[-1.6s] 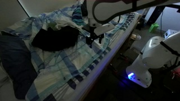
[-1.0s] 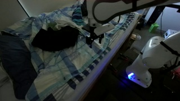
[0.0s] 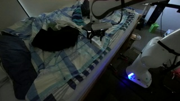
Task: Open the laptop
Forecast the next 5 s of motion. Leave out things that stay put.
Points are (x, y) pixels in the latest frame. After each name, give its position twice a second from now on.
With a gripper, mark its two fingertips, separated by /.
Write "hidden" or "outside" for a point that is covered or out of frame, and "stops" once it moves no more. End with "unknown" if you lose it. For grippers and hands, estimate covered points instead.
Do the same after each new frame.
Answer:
gripper: (100, 41)/(91, 43) (98, 36)/(89, 37) (95, 32)/(87, 33) (96, 28)/(88, 28) (96, 27)/(89, 27) (95, 27)/(88, 26) (96, 23)/(89, 22) (96, 22)/(90, 21) (99, 21)/(93, 20) (102, 21)/(96, 21) (103, 21)/(98, 21)

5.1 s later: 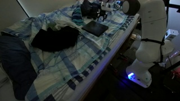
gripper: (103, 22)/(98, 21) (102, 22)/(100, 22) (102, 24)/(101, 23) (102, 24)/(102, 24) (101, 24)/(101, 24) stops

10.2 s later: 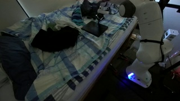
dark laptop: (95, 28) (94, 28) (94, 28) (94, 27) (94, 27) (93, 27) (92, 27) stops
gripper: (99, 23)/(99, 23) (98, 22)/(98, 22) (98, 21)/(98, 21) (97, 19)/(97, 19) (96, 18)/(96, 18) (93, 18)/(93, 18) (92, 18)/(92, 18) (92, 18)/(92, 18) (91, 17)/(91, 17) (90, 16)/(90, 16) (89, 17)/(89, 17)

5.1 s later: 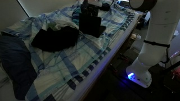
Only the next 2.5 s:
dark laptop: (91, 26) (90, 27) (90, 29) (89, 30) stops
gripper: (89, 18)/(89, 18) (87, 20)/(87, 20) (86, 23)/(86, 23) (85, 25)/(85, 25) (86, 23)/(84, 23) (86, 23)/(83, 22)

